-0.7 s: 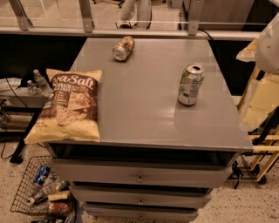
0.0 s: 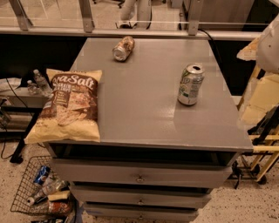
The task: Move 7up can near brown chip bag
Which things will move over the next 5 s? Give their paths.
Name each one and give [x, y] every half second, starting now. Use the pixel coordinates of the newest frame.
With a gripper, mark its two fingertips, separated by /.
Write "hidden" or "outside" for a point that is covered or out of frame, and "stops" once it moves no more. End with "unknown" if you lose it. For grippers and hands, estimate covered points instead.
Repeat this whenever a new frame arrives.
7up can: [191, 84] [191, 84] [191, 84] [191, 84] [191, 84] [191, 84] [191, 84] [188, 86] [186, 83] [185, 78] [183, 78]
robot gripper: [242, 126]/[238, 56] [227, 107]/[233, 50] [204, 92]/[215, 47] [190, 91]/[199, 51] [186, 91]/[195, 54] [187, 93]/[196, 56] [189, 95]/[197, 57] [183, 92]/[187, 67] [179, 85]/[182, 66] [178, 79]/[180, 60] [176, 79]/[178, 60]

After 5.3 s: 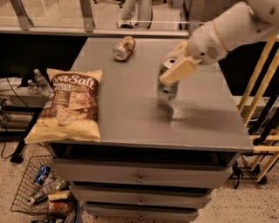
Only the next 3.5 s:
7up can: [169, 79] [137, 83] [113, 89] [106, 90] stops
robot gripper: [162, 80]/[164, 61] [130, 85]/[131, 64] [106, 92]/[105, 71] [99, 93]/[98, 71] [99, 93]/[98, 71] [101, 96]/[97, 71] [107, 102]/[96, 69] [123, 101]/[111, 60]

